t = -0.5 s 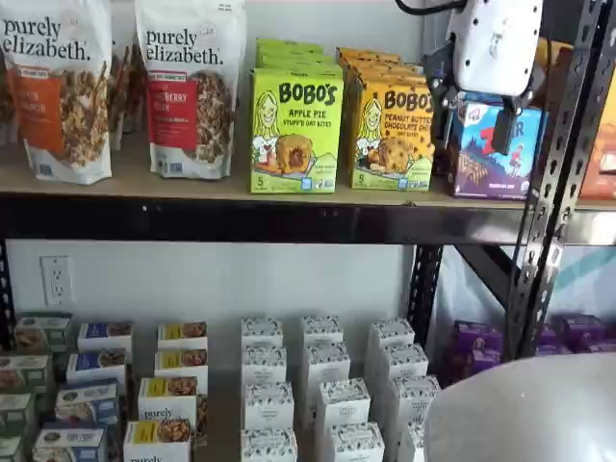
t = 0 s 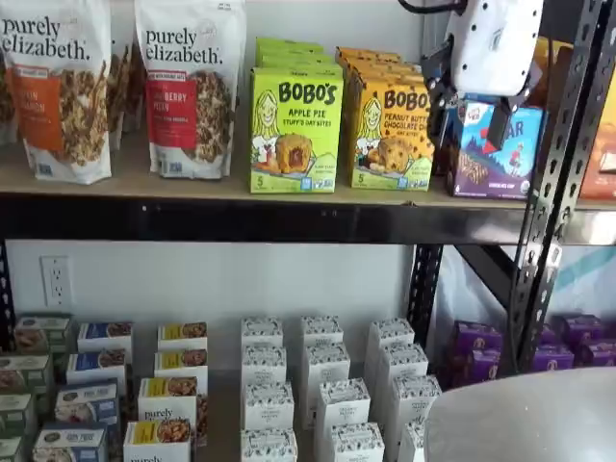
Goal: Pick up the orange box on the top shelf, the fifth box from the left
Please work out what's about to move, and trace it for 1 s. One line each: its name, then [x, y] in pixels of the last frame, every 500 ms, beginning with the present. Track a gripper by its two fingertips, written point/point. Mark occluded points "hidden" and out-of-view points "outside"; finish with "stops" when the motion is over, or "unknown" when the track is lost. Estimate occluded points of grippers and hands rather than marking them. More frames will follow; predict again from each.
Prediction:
robot gripper: [432, 138]/[494, 146] [423, 103]/[481, 111] [414, 71]/[469, 78]

